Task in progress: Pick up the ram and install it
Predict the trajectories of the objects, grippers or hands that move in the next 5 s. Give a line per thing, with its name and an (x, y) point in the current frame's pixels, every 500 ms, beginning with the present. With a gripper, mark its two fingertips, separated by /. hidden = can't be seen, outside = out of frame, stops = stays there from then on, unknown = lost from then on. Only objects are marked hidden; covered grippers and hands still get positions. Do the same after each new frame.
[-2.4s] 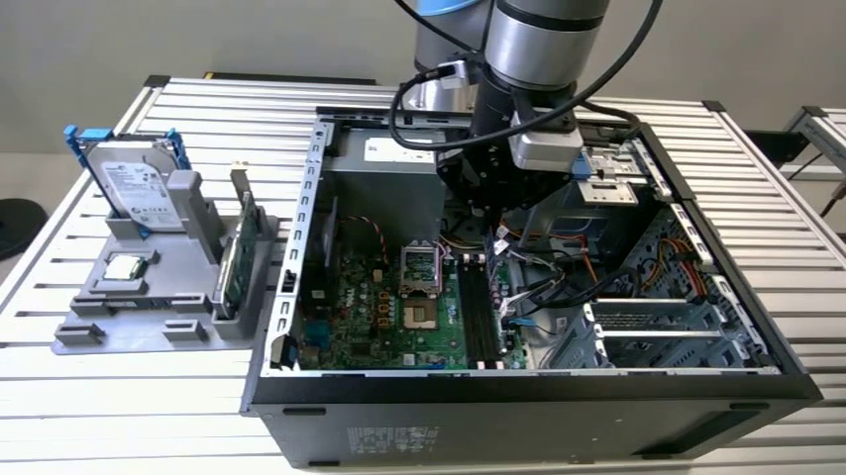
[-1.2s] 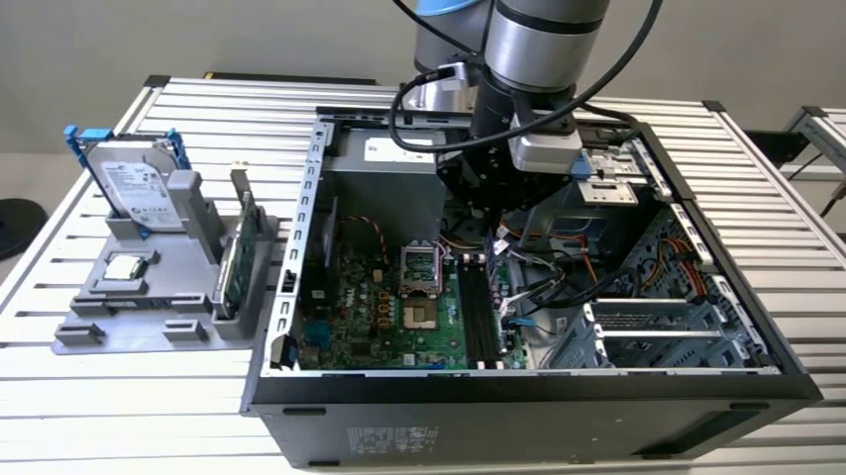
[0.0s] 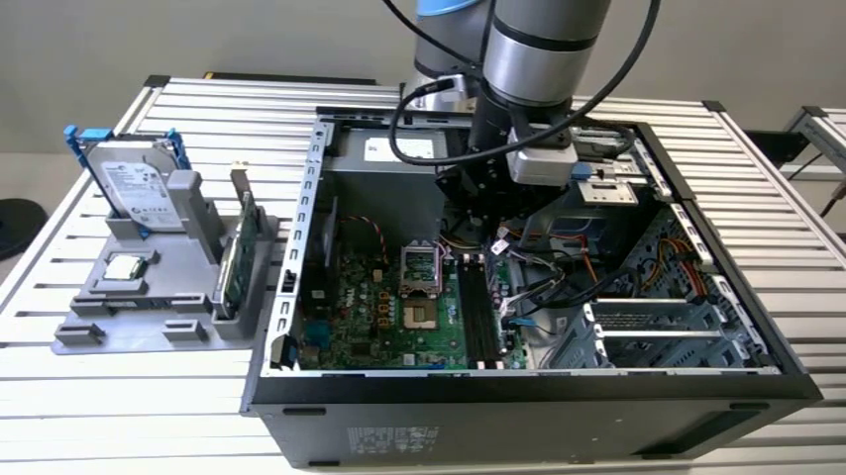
RAM stick: (489, 268) (489, 271) (490, 274) (490, 277) (490, 280) (492, 284) (493, 288) (494, 293) (495, 296) (496, 299) (497, 303)
gripper: (485, 238)/(485, 238) (485, 241)/(485, 241) (486, 244)/(486, 244) (486, 248)/(486, 248) (487, 253)/(487, 253) (488, 259)/(488, 259) (489, 265)/(489, 265) (490, 268)/(490, 268) (491, 272)/(491, 272) (494, 274)/(494, 274) (494, 278)/(494, 278)

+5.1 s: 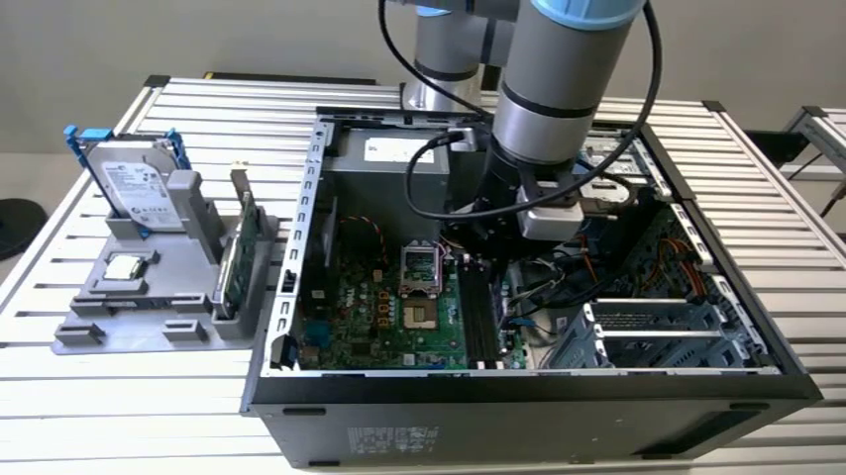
RAM stick: (497, 303) (497, 309) (497, 311) (497, 314) (497, 317) (497, 317) (499, 321) stops
gripper: (494, 279)/(494, 279) (494, 284)/(494, 284) (494, 286)/(494, 286) (495, 289)/(495, 289) (495, 292)/(495, 292) (495, 293)/(495, 293) (496, 298)/(496, 298) stops

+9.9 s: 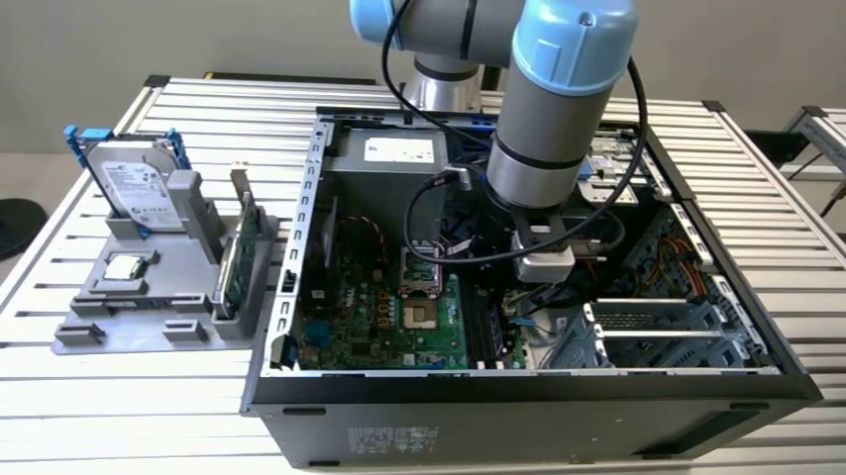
gripper: (492, 305)/(492, 305) (467, 300)/(519, 300) (457, 298)/(530, 298) (458, 297)/(531, 296) (460, 286)/(536, 286) (487, 286)/(510, 286) (498, 289)/(498, 289) stops

